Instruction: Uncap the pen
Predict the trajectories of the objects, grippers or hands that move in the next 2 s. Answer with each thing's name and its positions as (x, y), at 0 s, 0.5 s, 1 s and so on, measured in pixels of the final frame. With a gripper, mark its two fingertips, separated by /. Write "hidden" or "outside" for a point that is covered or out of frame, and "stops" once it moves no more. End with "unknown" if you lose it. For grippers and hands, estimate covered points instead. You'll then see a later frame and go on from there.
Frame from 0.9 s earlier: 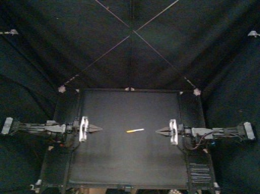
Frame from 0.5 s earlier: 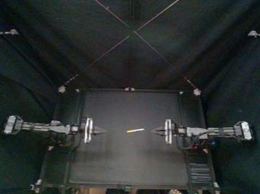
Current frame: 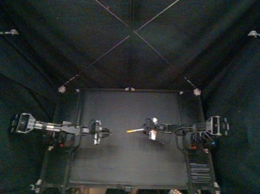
robot's left gripper: (113, 130)/(112, 138) (114, 131)/(114, 139) (121, 129)/(121, 136) (123, 127)/(123, 136) (126, 128)/(126, 137)
robot's right gripper: (144, 137)/(145, 128) (143, 136)/(143, 131) (139, 135)/(140, 131) (138, 137)/(138, 133) (138, 137)/(138, 133)

